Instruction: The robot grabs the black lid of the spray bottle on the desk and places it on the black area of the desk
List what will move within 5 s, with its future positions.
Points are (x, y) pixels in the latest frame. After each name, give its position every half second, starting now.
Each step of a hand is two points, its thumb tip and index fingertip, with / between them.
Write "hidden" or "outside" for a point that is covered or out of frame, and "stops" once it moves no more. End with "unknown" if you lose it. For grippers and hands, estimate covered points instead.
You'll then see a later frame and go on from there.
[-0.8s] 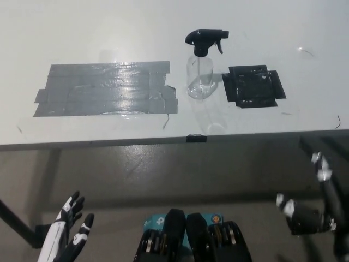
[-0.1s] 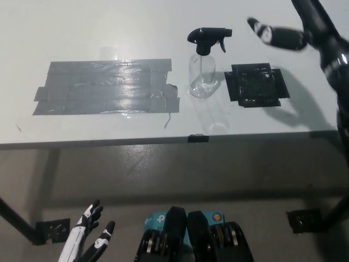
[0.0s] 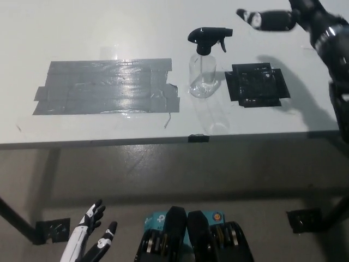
black spray lid with tube: (207, 41) (207, 41) (207, 41) (207, 41) (207, 41) (207, 41) (207, 41) (207, 41) (210, 34) (216, 16) (217, 14)
left robot hand: (115, 223)/(100, 201) (121, 221)/(108, 197) (127, 220)/(115, 193) (130, 219)/(118, 191) (130, 217)/(122, 188) (128, 214)/(124, 185) (127, 213)/(128, 185) (127, 212)/(133, 186) (128, 206)/(137, 182) (132, 202)/(143, 181) (133, 203)/(144, 183)
right robot hand: (238, 11)/(270, 0) (208, 26)/(224, 0) (191, 41)/(191, 2) (202, 50)/(195, 8) (203, 50)/(197, 7) (206, 53)/(200, 10) (208, 54)/(203, 14) (212, 49)/(209, 20) (222, 35)/(224, 20) (223, 25)/(233, 6) (242, 3)/(250, 1)

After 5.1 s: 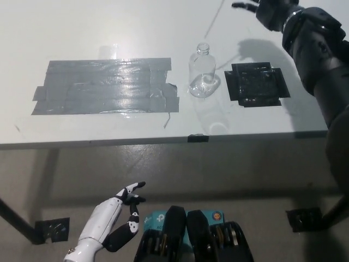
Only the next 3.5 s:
black spray lid with tube: (217, 14) (238, 9) (277, 23) (260, 64) (255, 63) (255, 63) (255, 63) (250, 65)
left robot hand: (133, 204)/(144, 183) (131, 210)/(142, 189) (127, 211)/(138, 190) (129, 211)/(138, 185) (130, 200)/(139, 173) (130, 186)/(136, 159) (134, 194)/(133, 165) (121, 225)/(118, 198)
right robot hand: (244, 0)/(252, 0) (267, 0)/(275, 0) (292, 30)/(286, 24) (278, 63)/(271, 58) (279, 58)/(292, 38) (263, 31)/(299, 0) (239, 140)/(274, 101) (250, 242)/(283, 199)

